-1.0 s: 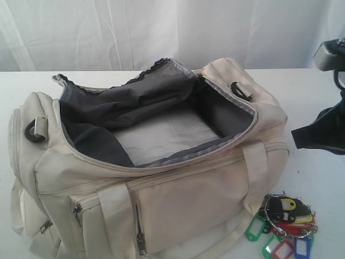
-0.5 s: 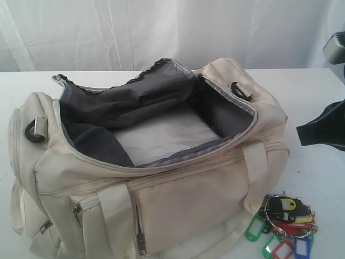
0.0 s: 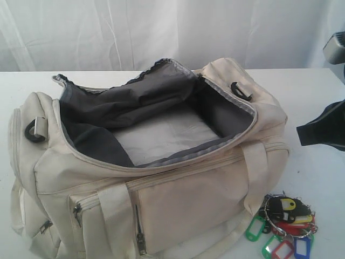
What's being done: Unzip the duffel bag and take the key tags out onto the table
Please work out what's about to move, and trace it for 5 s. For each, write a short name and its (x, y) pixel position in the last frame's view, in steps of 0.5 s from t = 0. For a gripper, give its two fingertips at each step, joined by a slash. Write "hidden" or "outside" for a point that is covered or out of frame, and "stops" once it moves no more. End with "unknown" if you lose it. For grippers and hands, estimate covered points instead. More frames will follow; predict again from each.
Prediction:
robot's right gripper: (306, 136)/(306, 136) (306, 135)/(306, 135) (306, 135)/(306, 135) (306, 135)/(306, 135) (306, 136)/(306, 136) (306, 136)/(306, 136) (306, 136)/(306, 136) (306, 136)/(306, 136) (311, 130)/(311, 130) outside outside

